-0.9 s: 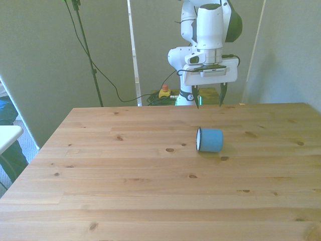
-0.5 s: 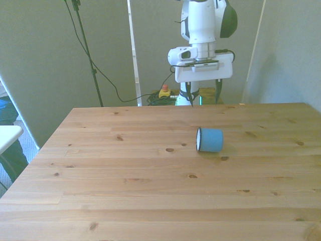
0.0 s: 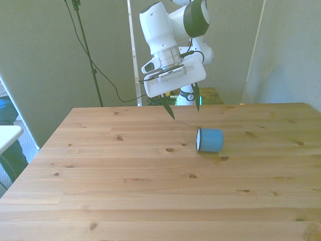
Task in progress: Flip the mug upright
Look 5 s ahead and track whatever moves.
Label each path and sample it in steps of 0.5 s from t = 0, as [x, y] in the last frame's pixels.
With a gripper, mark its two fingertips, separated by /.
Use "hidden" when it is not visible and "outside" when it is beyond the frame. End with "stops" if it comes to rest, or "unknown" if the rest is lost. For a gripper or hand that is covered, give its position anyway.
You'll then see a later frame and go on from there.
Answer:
blue mug: [210, 140] [210, 140] [210, 140] [210, 140] [210, 140] [216, 140] [222, 140] [212, 137] [202, 137] [200, 142] [203, 148]
gripper: [174, 117]/[196, 110] [184, 133]/[204, 121] [196, 141]/[214, 127] [208, 142]/[226, 126] [207, 139]/[223, 123] [209, 135]/[218, 125] [214, 131]/[217, 128] [213, 121]/[213, 121] [207, 122]/[207, 122] [209, 130]/[209, 130] [216, 139]/[216, 139]

